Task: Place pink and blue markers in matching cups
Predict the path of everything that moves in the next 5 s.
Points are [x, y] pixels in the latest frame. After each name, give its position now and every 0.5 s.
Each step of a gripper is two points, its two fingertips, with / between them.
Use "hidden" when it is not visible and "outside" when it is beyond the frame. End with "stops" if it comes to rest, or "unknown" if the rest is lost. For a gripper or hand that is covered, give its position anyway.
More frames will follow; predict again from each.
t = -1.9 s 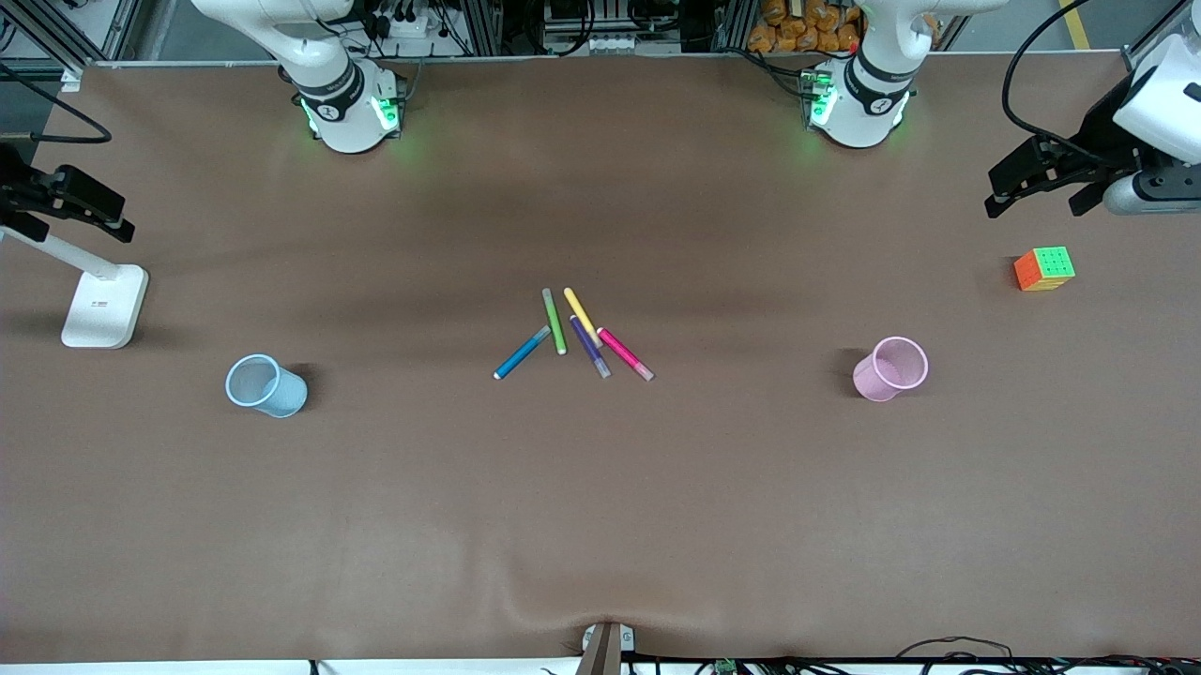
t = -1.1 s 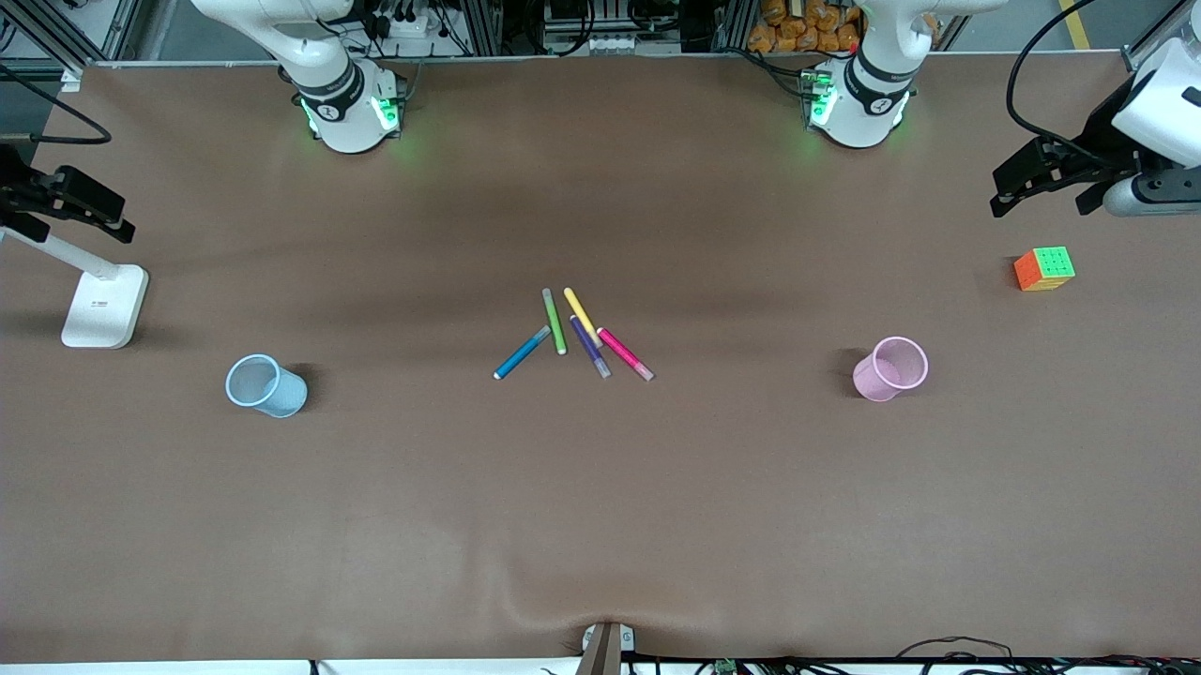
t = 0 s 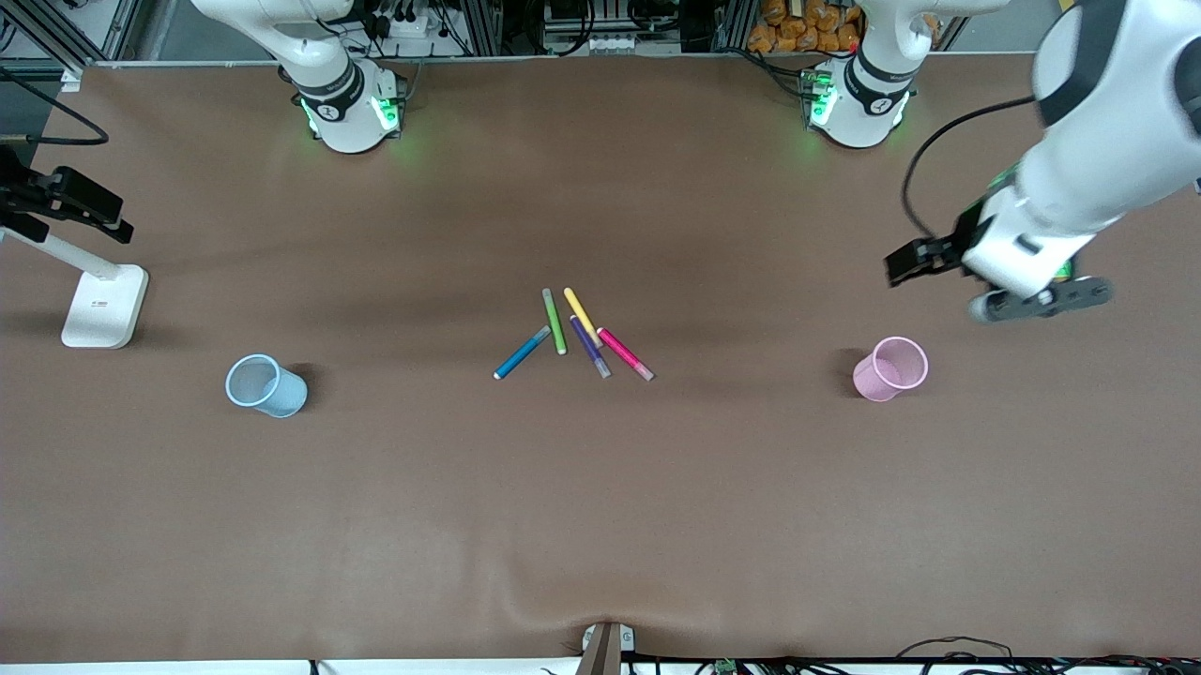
robot's left gripper: [894, 285]/[961, 273] [796, 313]/[855, 293] [737, 328]/[791, 302] [702, 344]/[750, 315] [671, 350]/[716, 320] [665, 353]/[708, 323] [643, 361]/[682, 327] [628, 365]/[662, 330] [623, 366]/[655, 332] [621, 368]/[653, 334] [624, 364]/[643, 344]
robot's right gripper: [49, 236]/[128, 236] [50, 235]/[128, 236] [51, 236]/[129, 236] [51, 236]/[129, 236] [52, 237]/[129, 237] [53, 237]/[130, 237] [69, 249]/[145, 249] [97, 281]/[170, 279] [135, 310]/[207, 305] [189, 334]/[258, 331] [225, 355]/[288, 359]

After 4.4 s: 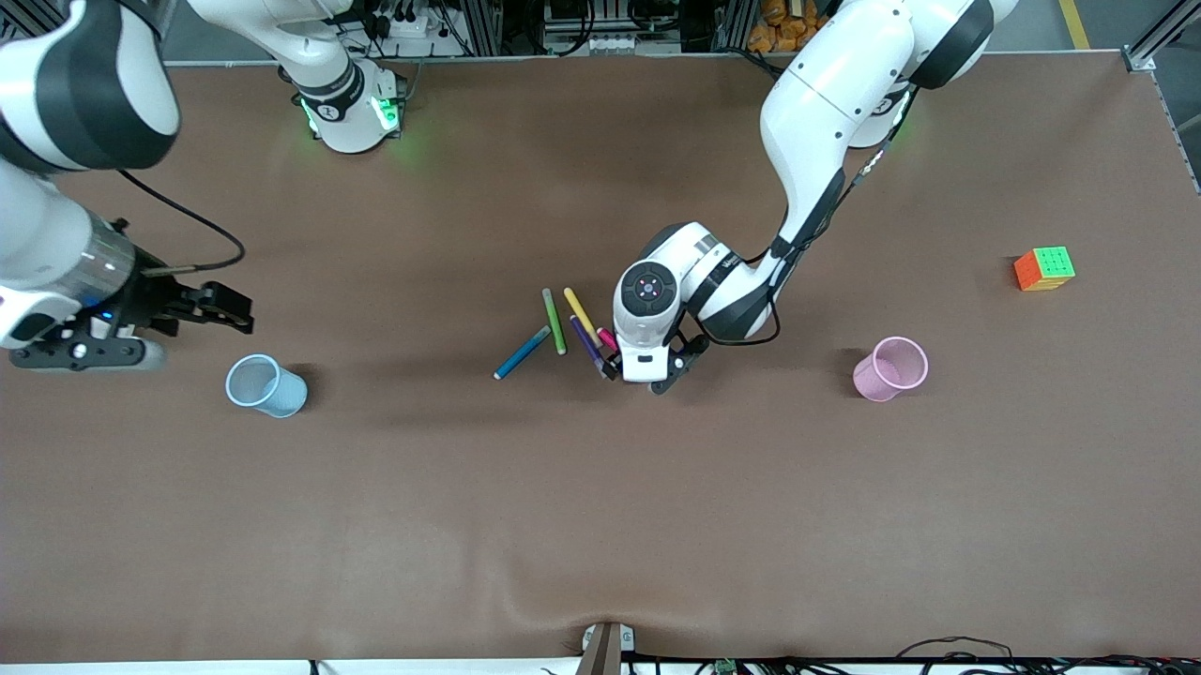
pink marker: [625, 354] [626, 356] [627, 357] [629, 359] [645, 371] [683, 371] [749, 371] [832, 380] hidden hidden hidden
blue marker: [522, 352] [522, 352] [522, 352] [522, 352] [522, 352] [522, 352] [522, 352] [522, 352] [522, 352] [500, 349] [470, 345]
robot's left gripper: [621, 368]/[653, 334] [624, 365]/[645, 343] [628, 360]/[637, 351] [633, 366]/[639, 360] [653, 381]/[659, 374] [697, 381]/[704, 373] [762, 384]/[769, 376] [844, 393]/[851, 384] [915, 399]/[922, 390] [945, 383]/[952, 374] [955, 373]/[960, 364]
robot's right gripper: [180, 329]/[249, 327] [218, 355]/[282, 357] [296, 345]/[354, 363] [377, 343]/[426, 371] [445, 341]/[490, 368] [461, 352]/[502, 376] [482, 354]/[515, 376] [492, 360]/[510, 373] [495, 364]/[510, 375] [499, 371]/[506, 376] [447, 368]/[456, 373]

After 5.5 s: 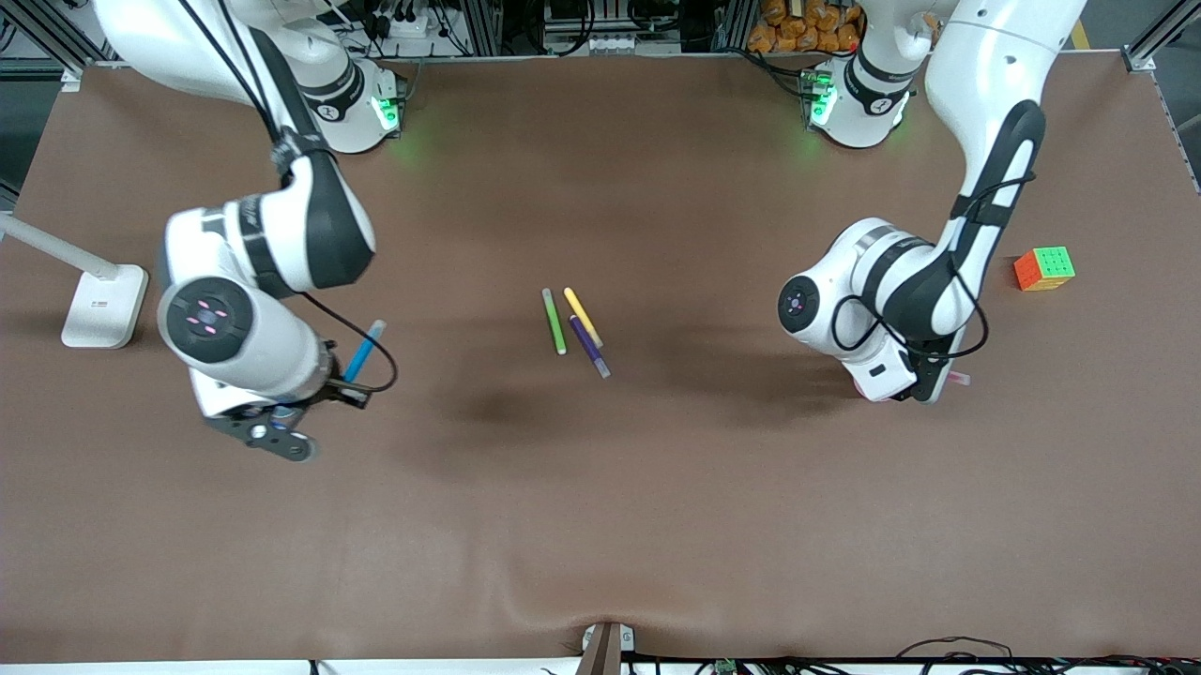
pink marker: [936, 373] hidden hidden hidden hidden [901, 373] stops
blue marker: [360, 354] [273, 365] [236, 376] [238, 392] [243, 399] [252, 393] stops
robot's left gripper: [939, 375]/[942, 365] [937, 375]/[941, 364] [934, 381]/[942, 357] [933, 377]/[943, 352] [919, 369]/[939, 332] [941, 374]/[972, 336] [937, 371]/[977, 334] [940, 366]/[993, 328] [968, 335]/[1034, 311] [1006, 304]/[1076, 285] [1009, 259]/[1083, 244]
robot's right gripper: [335, 390]/[346, 394] [222, 404]/[234, 407] [219, 399]/[230, 400] [208, 421]/[219, 421] [219, 428]/[230, 428] [214, 422]/[240, 423] [177, 408]/[235, 411] [136, 380]/[201, 385] [103, 364]/[173, 362] [84, 339]/[157, 336] [54, 279]/[131, 275]

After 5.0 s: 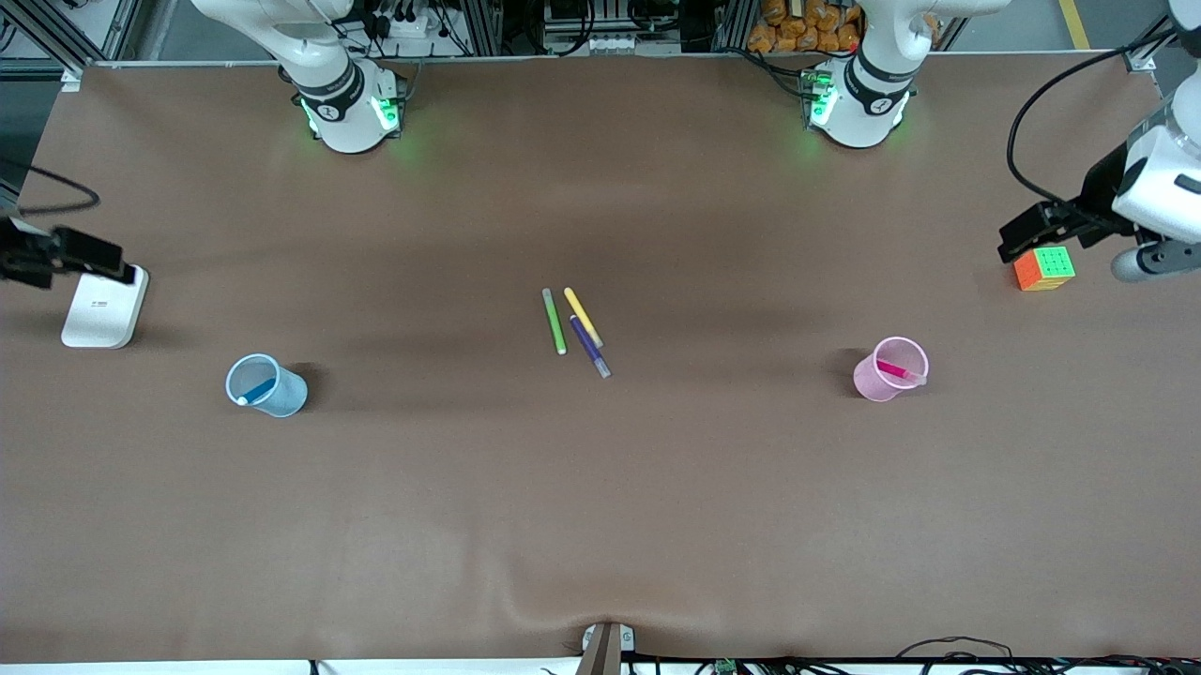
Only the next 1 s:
robot's left gripper: [1009, 260]/[1083, 244] [1034, 222]/[1109, 211] [1038, 212]/[1113, 201]
robot's right gripper: [54, 279]/[131, 275] [34, 223]/[112, 227] [53, 213]/[129, 215]

